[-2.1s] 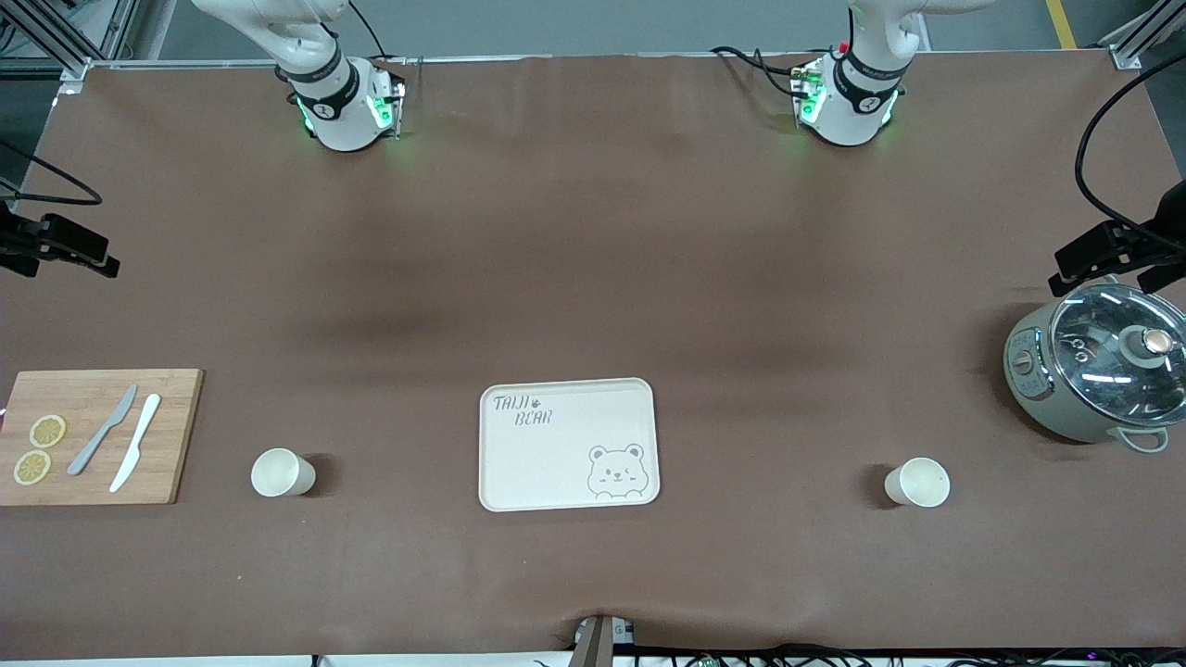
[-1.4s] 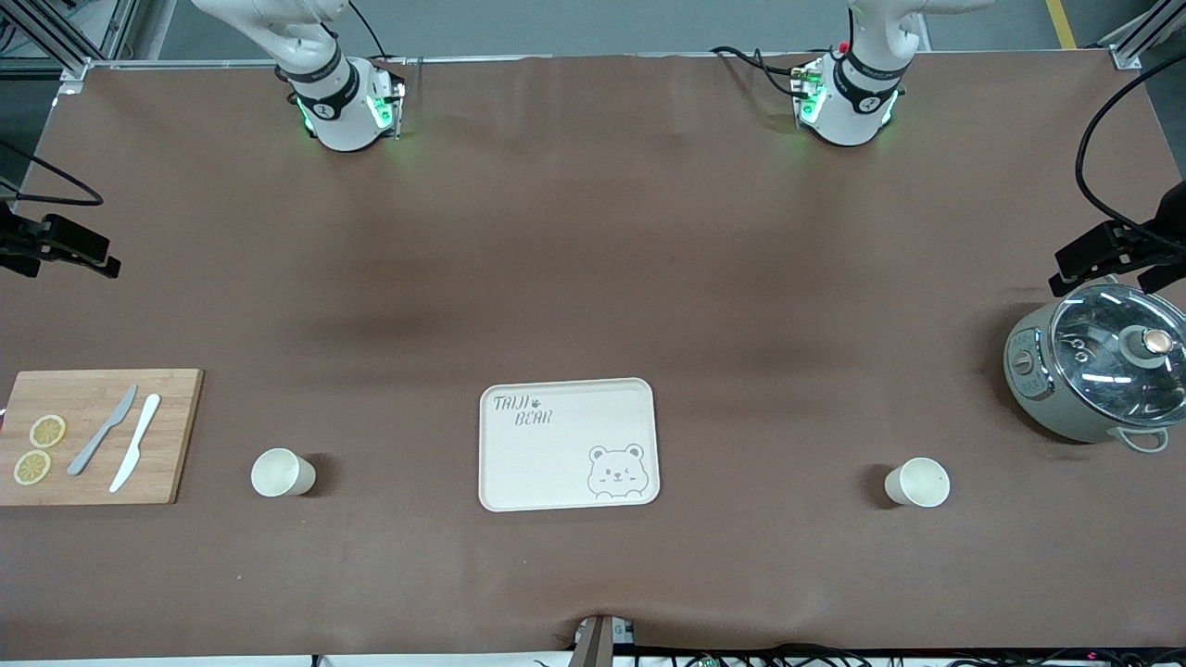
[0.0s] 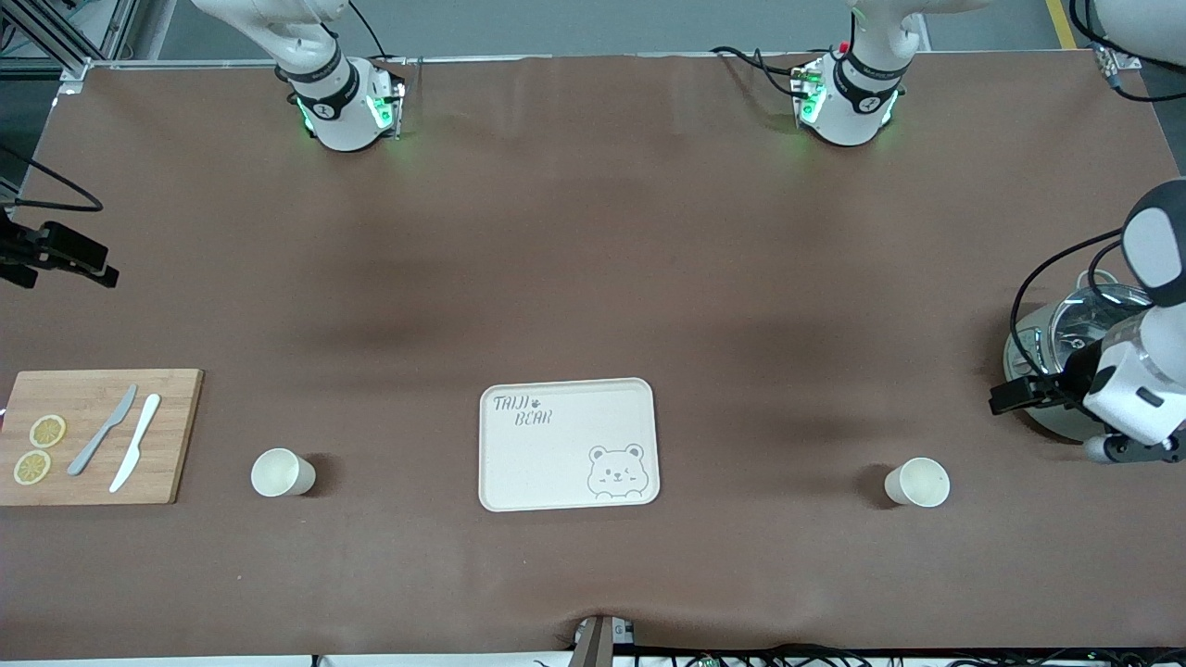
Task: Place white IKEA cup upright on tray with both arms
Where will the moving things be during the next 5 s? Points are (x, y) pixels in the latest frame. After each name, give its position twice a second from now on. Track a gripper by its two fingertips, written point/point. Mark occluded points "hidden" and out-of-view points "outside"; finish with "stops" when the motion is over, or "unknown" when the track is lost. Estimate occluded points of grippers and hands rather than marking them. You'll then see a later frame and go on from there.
white cup: (917, 484) (917, 484) (917, 484) (917, 484) (917, 484) (917, 485) (921, 489) (919, 495) (870, 490) (801, 477) (736, 456)
robot's left gripper: (995, 409)/(1061, 404) (970, 444)/(1031, 439) (944, 466)/(1002, 461) (928, 483)/(982, 478) (915, 487)/(964, 483) (929, 488)/(941, 486) (937, 492)/(939, 492) (936, 495)/(938, 494) (883, 488)/(886, 488) (814, 470)/(816, 469) (746, 447)/(748, 446)
robot's right gripper: (40, 283)/(115, 282) (111, 386)/(176, 384) (153, 433)/(212, 431) (182, 465)/(236, 464) (200, 471)/(252, 470) (219, 476)/(271, 474) (233, 478)/(284, 476) (245, 479)/(280, 477) (263, 480)/(265, 480) (263, 480)/(265, 480) (292, 474)/(294, 474)

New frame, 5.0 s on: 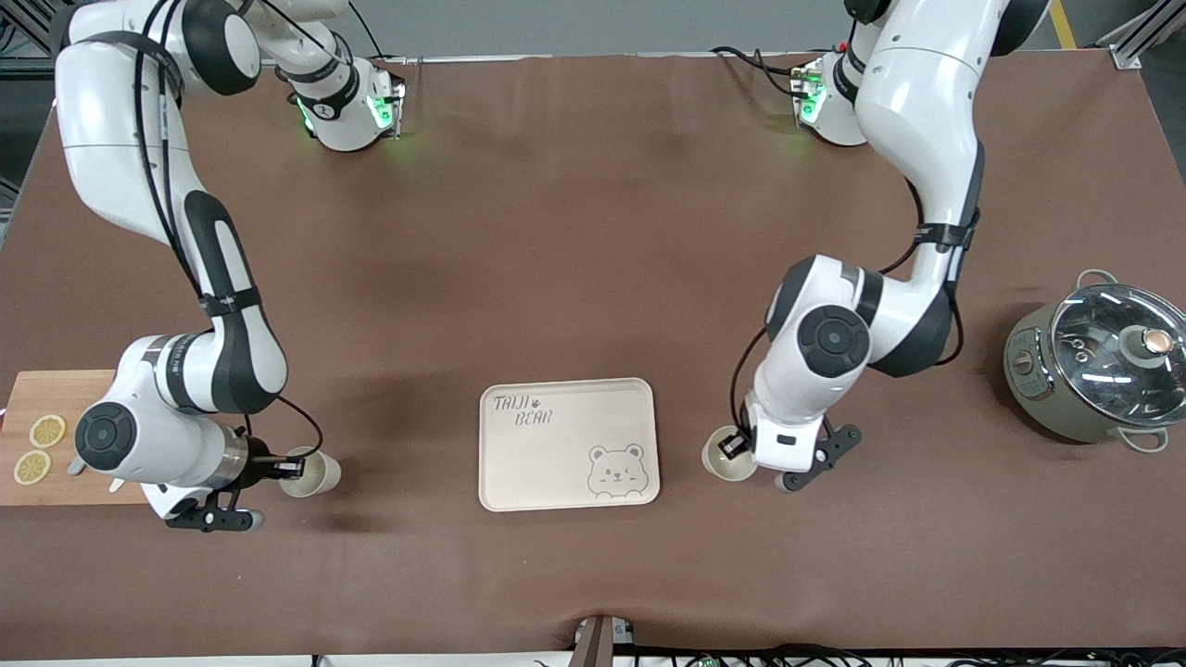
white cup: (309, 474) (356, 471) (443, 448) (484, 437) (500, 436) (515, 436) stops
white cup: (730, 454) (691, 439) (650, 424) (630, 415) stops
robot's left gripper: (741, 445)/(743, 444) (703, 430)/(705, 428) (662, 417)/(663, 415) (642, 407)/(643, 406) (641, 406)/(643, 405) (634, 413)/(650, 399) (625, 426)/(661, 396) (649, 448)/(688, 411) (701, 447)/(745, 410) (773, 429)/(825, 398) (848, 387)/(907, 366)
robot's right gripper: (295, 473)/(297, 473) (341, 466)/(342, 466) (429, 442)/(431, 442) (474, 431)/(475, 432) (491, 435)/(492, 435) (504, 432)/(506, 433) (492, 431)/(511, 441) (470, 415)/(514, 439) (408, 374)/(463, 397) (220, 264)/(290, 275) (51, 224)/(123, 222)

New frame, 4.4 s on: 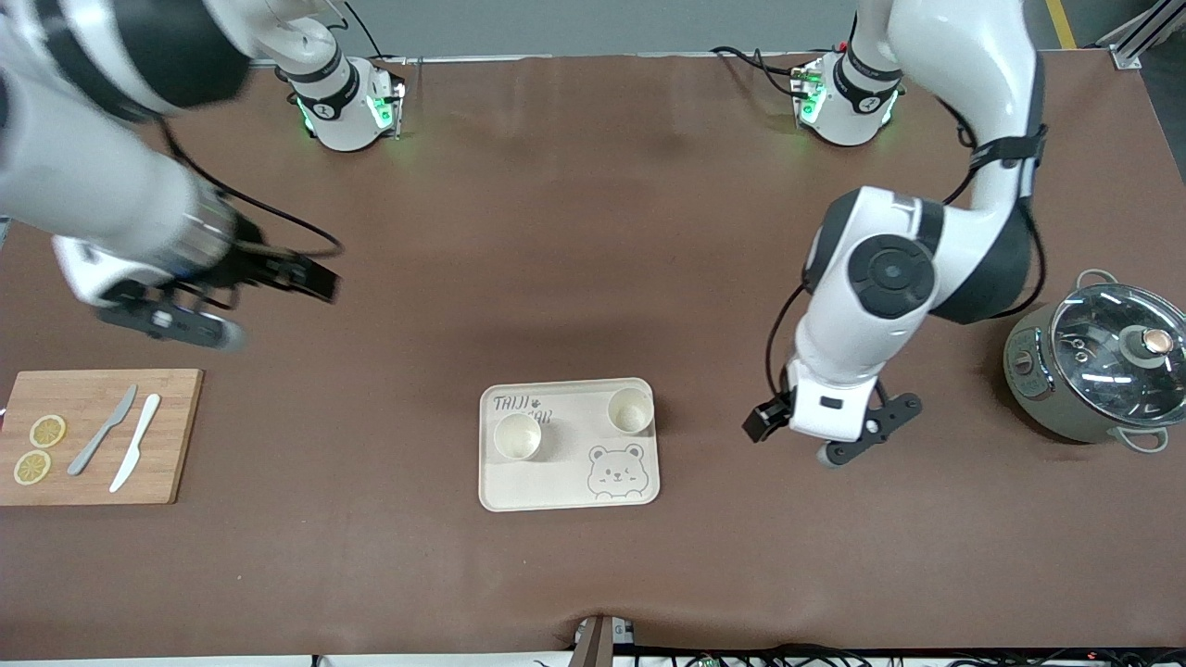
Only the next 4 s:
robot's left gripper: (759, 435)/(810, 402) (833, 396)/(892, 373) (912, 351)/(976, 337) (982, 328)/(1052, 321) (1027, 311)/(1103, 308) (1052, 301)/(1133, 299) stops
robot's right gripper: (266, 279)/(334, 294) (62, 219)/(134, 219) (40, 244)/(114, 241) (11, 237)/(92, 236) (10, 237)/(91, 236) (8, 237)/(89, 236) outside/(79, 237) stops

